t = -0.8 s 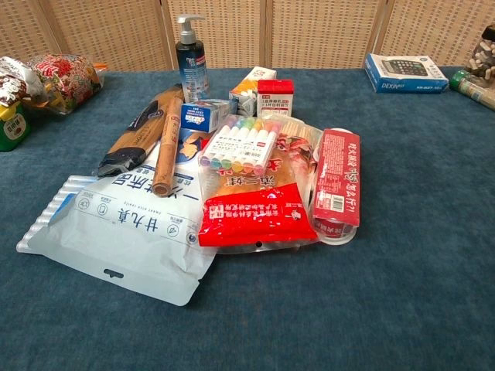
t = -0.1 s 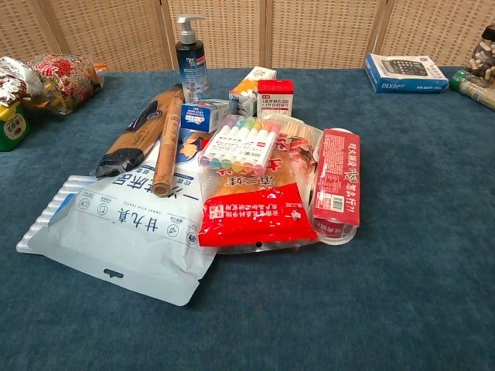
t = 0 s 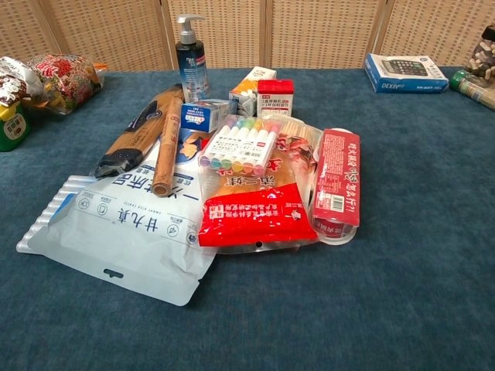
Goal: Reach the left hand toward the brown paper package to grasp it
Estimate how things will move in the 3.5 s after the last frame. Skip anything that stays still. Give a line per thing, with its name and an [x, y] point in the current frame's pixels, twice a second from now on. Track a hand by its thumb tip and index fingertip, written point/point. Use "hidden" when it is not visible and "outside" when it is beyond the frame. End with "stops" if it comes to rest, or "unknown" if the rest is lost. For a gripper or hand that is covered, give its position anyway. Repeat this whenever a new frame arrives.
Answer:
brown paper tube package: [168, 147] [168, 147] [168, 147] [168, 147] [172, 146] [149, 107] [131, 76] hidden
left robot hand: outside [93, 165]/[167, 94] [128, 177]/[202, 119] [129, 193]/[203, 139] [143, 192]/[183, 164] [136, 161]/[154, 128] [122, 119]/[115, 83] [90, 50]/[51, 15]

